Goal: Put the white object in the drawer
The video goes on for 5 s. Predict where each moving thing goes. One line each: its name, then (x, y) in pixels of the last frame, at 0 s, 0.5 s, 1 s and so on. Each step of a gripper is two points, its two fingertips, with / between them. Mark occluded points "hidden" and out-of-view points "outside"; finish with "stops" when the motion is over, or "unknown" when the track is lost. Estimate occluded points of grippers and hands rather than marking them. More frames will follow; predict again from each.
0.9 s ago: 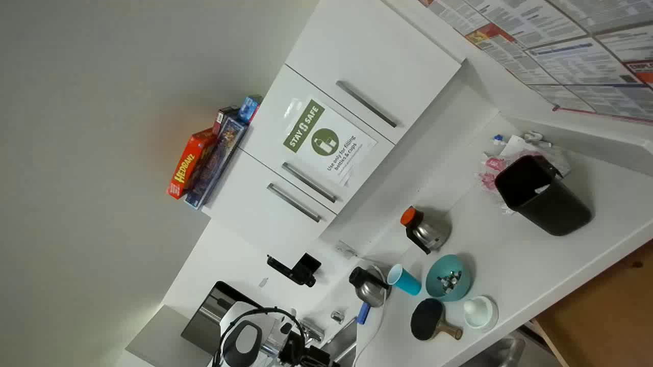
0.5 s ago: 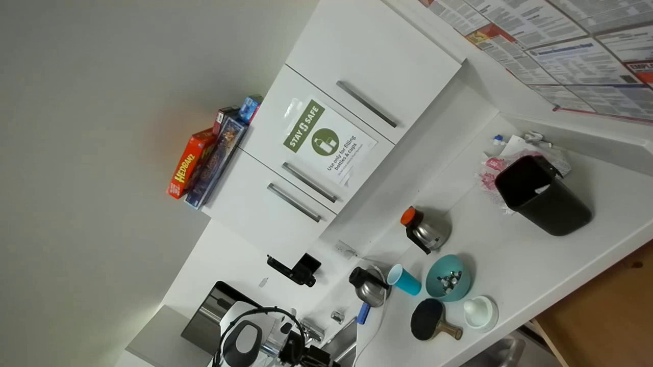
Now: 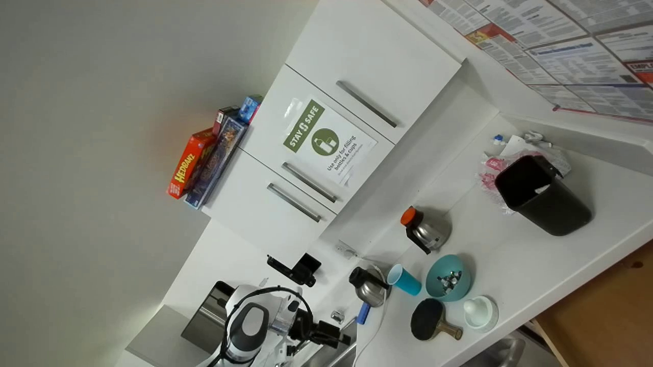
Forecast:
gripper: (349, 340)/(337, 344) (382, 312)/(367, 317) (397, 311)/(381, 315) (407, 304)/(390, 307) (437, 306)/(416, 306) (458, 306)/(436, 303) (474, 304)/(451, 301) (484, 304)/(460, 301) (487, 307)/(463, 304) (484, 308)/(471, 307) (485, 307)/(472, 305)

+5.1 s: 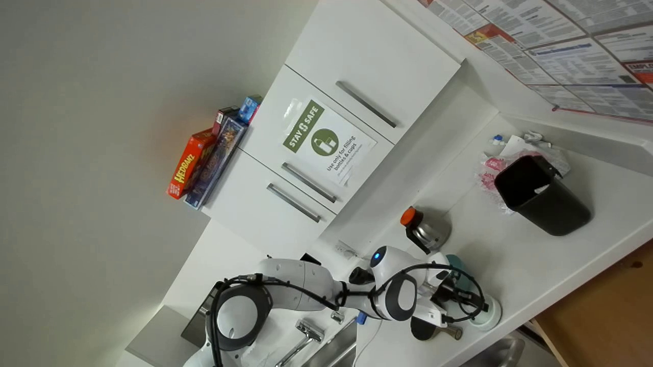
white plastic citrus juicer: (483, 313) (501, 310) (533, 319) (544, 322) (566, 316) (603, 323) (632, 336) (651, 344) hidden (652, 348) (652, 346)
gripper: (486, 307)/(473, 304) (503, 305)/(489, 300) (540, 317)/(523, 306) (548, 321)/(530, 310) (570, 311)/(551, 299) (610, 323)/(589, 309) (649, 339)/(626, 322) outside/(647, 327) outside outside/(634, 305) outside/(610, 303)

